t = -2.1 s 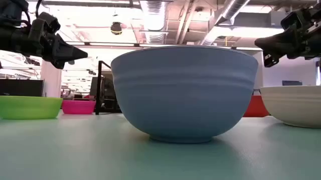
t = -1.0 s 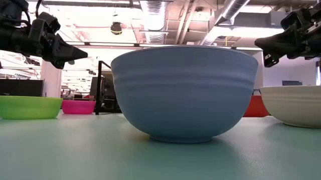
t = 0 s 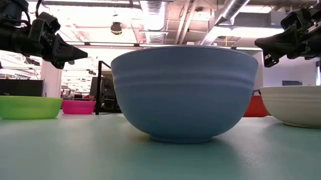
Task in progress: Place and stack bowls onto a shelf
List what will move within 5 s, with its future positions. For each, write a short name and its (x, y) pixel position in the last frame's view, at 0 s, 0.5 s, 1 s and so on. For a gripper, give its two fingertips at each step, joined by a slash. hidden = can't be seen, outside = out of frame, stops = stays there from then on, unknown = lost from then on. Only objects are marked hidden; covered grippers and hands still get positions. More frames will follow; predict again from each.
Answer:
red bowl: (253, 106) (253, 106) (253, 106) (253, 106) (253, 106) (253, 106) (253, 106) (253, 106) (252, 104) (250, 101) (231, 74)
robot's left gripper: (86, 55)/(86, 55) (86, 55)/(86, 55) (86, 55)/(86, 55) (86, 55)/(86, 55) (87, 55)/(87, 55) (87, 55)/(87, 55) (87, 58)/(88, 55) (87, 64)/(89, 57) stops
robot's right gripper: (256, 44)/(254, 46) (256, 44)/(254, 46) (256, 39)/(254, 40) (251, 17)/(251, 19) (230, 23)/(230, 25) (225, 34)/(226, 36) (230, 54)/(237, 64) (264, 78)/(276, 80) (267, 102)/(279, 102) (267, 106)/(267, 106) (249, 68)/(249, 68)

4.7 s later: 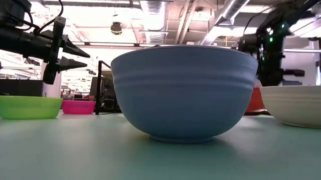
red bowl: (250, 100) (218, 57) hidden hidden hidden hidden hidden hidden hidden hidden hidden
white bowl: (304, 107) (304, 107) (304, 107) (304, 107) (304, 107) (304, 107) (298, 105) (285, 102) (271, 98) (210, 51) (196, 38)
robot's left gripper: (87, 64)/(89, 56) (87, 64)/(89, 56) (87, 63)/(89, 55) (87, 63)/(89, 56) (90, 35)/(90, 29) (113, 16)/(114, 12) (143, 30)/(145, 23) (165, 42)/(169, 34) (172, 44)/(176, 36) (176, 32)/(183, 19) (172, 33)/(176, 28)
robot's right gripper: (265, 97)/(265, 97) (232, 51)/(232, 51) (205, 61)/(205, 61) (203, 64)/(208, 65) (218, 39)/(227, 42) (251, 67)/(260, 72) (277, 85)/(285, 89) (284, 97)/(288, 97) (273, 92)/(274, 92) (222, 51)/(222, 51) (203, 29)/(204, 29)

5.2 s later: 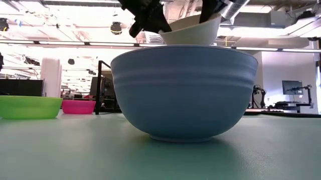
white bowl: (191, 33) (188, 21) (190, 15) (194, 35) (198, 51) hidden hidden hidden hidden hidden hidden
robot's left gripper: (172, 34)/(172, 33) (171, 22)/(171, 22) (174, 8)/(174, 7) outside (144, 6)/(152, 0) (134, 12)/(142, 6) (130, 8)/(137, 2) (121, 12)/(127, 7) (121, 35)/(124, 26) (132, 32)/(134, 20) (172, 15)/outside
robot's right gripper: (200, 24)/(201, 24) (193, 14)/(200, 17) (200, 23)/(201, 24) (202, 38)/(203, 38) (205, 53)/(205, 53) (199, 59)/(203, 60) (202, 45)/(209, 47) (201, 44)/(207, 46) (232, 28)/(238, 32) outside outside

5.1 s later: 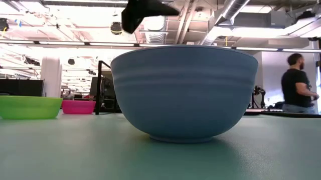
dark green bowl: hidden hidden (319, 53) (282, 21) (255, 8) (231, 1) (224, 5) (203, 15) (187, 27) (186, 50) (191, 53)
robot's left gripper: (180, 9)/outside outside outside outside (201, 1)/outside (199, 12)/(200, 12) (200, 13)/(200, 13) (197, 4)/(197, 4) (174, 34)/(174, 34) (174, 45)/(175, 44) (169, 49)/(174, 45)
robot's right gripper: outside outside outside (281, 34)/(281, 35) (243, 10)/(243, 11) (236, 0)/(236, 1) outside/(234, 1) outside outside (224, 1)/(232, 5) (218, 14)/(227, 16)

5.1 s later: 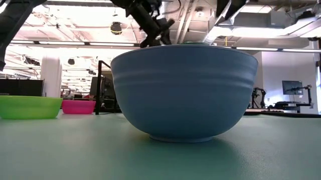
blue bowl: (184, 93) (184, 93) (184, 93) (184, 93) (184, 93) (184, 93) (176, 86) (145, 52) (124, 17) (143, 29) (153, 32)
robot's left gripper: (167, 53)/(172, 50) (165, 37)/(169, 34) (149, 19)/(153, 15) (136, 11)/(142, 5) (116, 39)/(125, 30) (101, 42)/(107, 36) (106, 30)/(111, 24) (102, 28)/(108, 20) (100, 25)/(106, 17) (120, 37)/(125, 31) (129, 15)/(130, 14)
robot's right gripper: (217, 18)/(226, 20) (204, 39)/(213, 41) (203, 37)/(210, 39) outside/(179, 8) (158, 2)/(162, 16) (174, 64)/(181, 73) (188, 105)/(194, 111) (160, 83)/(161, 85) (137, 38)/(138, 39) (155, 36)/(156, 37) (167, 37)/(168, 38)

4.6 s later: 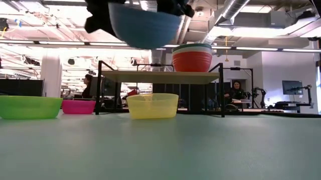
blue bowl: (145, 26) (156, 35) (154, 30) (165, 16) (174, 19) (183, 33) (192, 48) stops
translucent yellow bowl: (152, 106) (152, 106) (152, 106) (152, 106) (152, 106) (152, 106) (152, 106) (152, 106) (152, 106) (151, 106) (147, 98)
robot's left gripper: (124, 38)/(127, 34) (132, 8)/(133, 5) (141, 25)/(143, 17) (150, 22)/(150, 22) (172, 29)/(172, 29) (183, 38)/(183, 38) (176, 44)/(180, 41) (151, 24)/(158, 19) (119, 28)/(125, 20) (108, 46)/(115, 37) (110, 55)/(117, 49)
robot's right gripper: (156, 32)/(156, 33) (167, 38)/(168, 39) (165, 35)/(165, 35) (169, 11)/(171, 13) outside outside outside (200, 15)/(205, 19) (176, 60)/(183, 65) (174, 106)/(182, 107) (163, 96)/(164, 97)

